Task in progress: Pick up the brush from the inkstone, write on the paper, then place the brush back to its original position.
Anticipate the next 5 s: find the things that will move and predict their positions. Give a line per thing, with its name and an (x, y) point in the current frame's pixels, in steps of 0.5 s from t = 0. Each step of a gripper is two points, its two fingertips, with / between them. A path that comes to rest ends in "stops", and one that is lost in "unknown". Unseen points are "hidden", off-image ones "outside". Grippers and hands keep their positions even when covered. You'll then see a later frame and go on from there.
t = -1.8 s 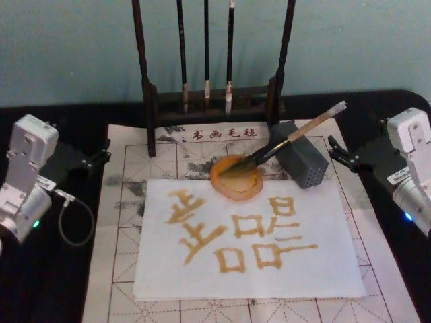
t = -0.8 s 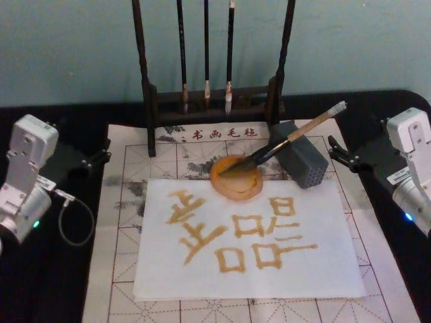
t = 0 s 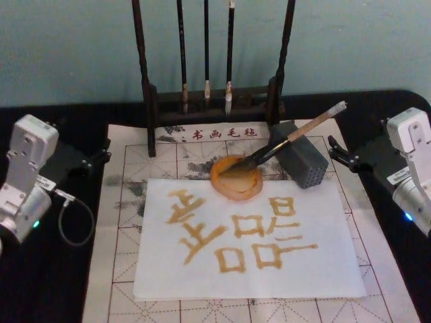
robot's right gripper: (332, 137)/(371, 115) (332, 137)/(371, 115) (332, 137)/(371, 115) (332, 140)/(371, 122) (324, 139)/(356, 138) (319, 124)/(344, 139) (310, 116)/(332, 137) (301, 108)/(323, 129) (296, 106)/(318, 127) stops

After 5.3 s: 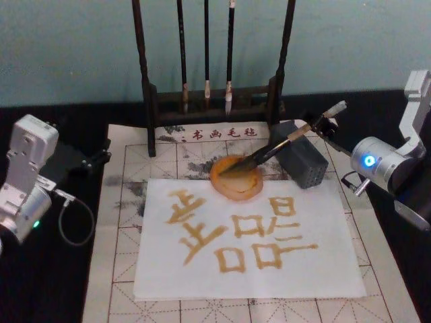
large calligraphy brush: (281, 143) (281, 142) (281, 141) (285, 137) (290, 130) (295, 125) (303, 120) (309, 119) (321, 131) (326, 153) (320, 160)
robot's right gripper: (301, 111)/(313, 123) (306, 115)/(310, 120) (306, 115)/(310, 120) (307, 111)/(312, 115) (311, 97)/(317, 100) (312, 95)/(318, 97) (320, 90)/(327, 91) (324, 86)/(331, 86) (332, 102)/(340, 99) (330, 127)/(338, 123) (322, 135)/(330, 130)

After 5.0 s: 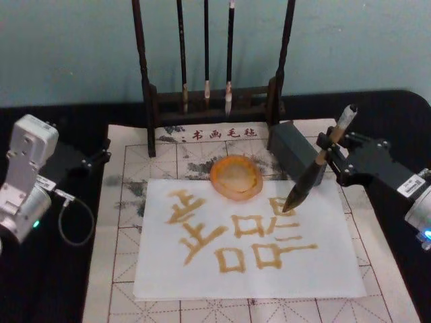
large calligraphy brush: (320, 161) (320, 164) (319, 169) (322, 177) (324, 187) (324, 197) (325, 202) (326, 204) (328, 195) (331, 158) (330, 129)
robot's right gripper: (322, 136)/(329, 131) (321, 139)/(329, 134) (320, 145)/(327, 140) (322, 154)/(330, 149) (323, 166)/(330, 159) (322, 177)/(329, 169) (323, 182)/(330, 174) (324, 185)/(330, 177) (329, 176)/(336, 168) (344, 125)/(351, 119) (342, 88)/(348, 88)

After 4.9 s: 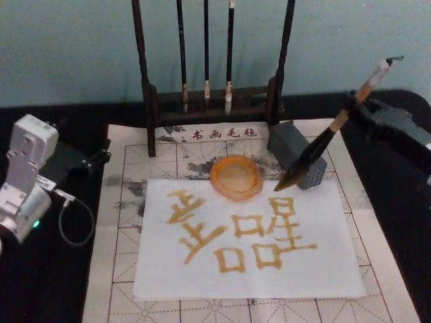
large calligraphy brush: (333, 129) (319, 129) (306, 130) (293, 131) (290, 134) (286, 137) (284, 139) stops
robot's right gripper: (345, 93)/(351, 92) (330, 82)/(334, 85) (322, 90)/(326, 95) (317, 102)/(321, 108) (315, 107)/(318, 112) (312, 108)/(315, 114) (308, 112)/(312, 117) (308, 114)/(311, 120) (308, 114)/(311, 119) (303, 107)/(314, 124) (300, 103)/(317, 129)

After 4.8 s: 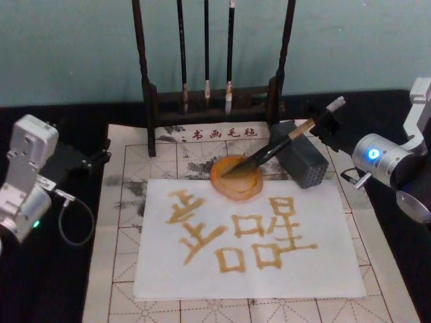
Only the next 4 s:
robot's right gripper: (301, 104)/(316, 127) (300, 103)/(317, 129) (314, 117)/(333, 140) (310, 142)/(339, 148) (299, 159)/(337, 149) (297, 165)/(336, 150) stops

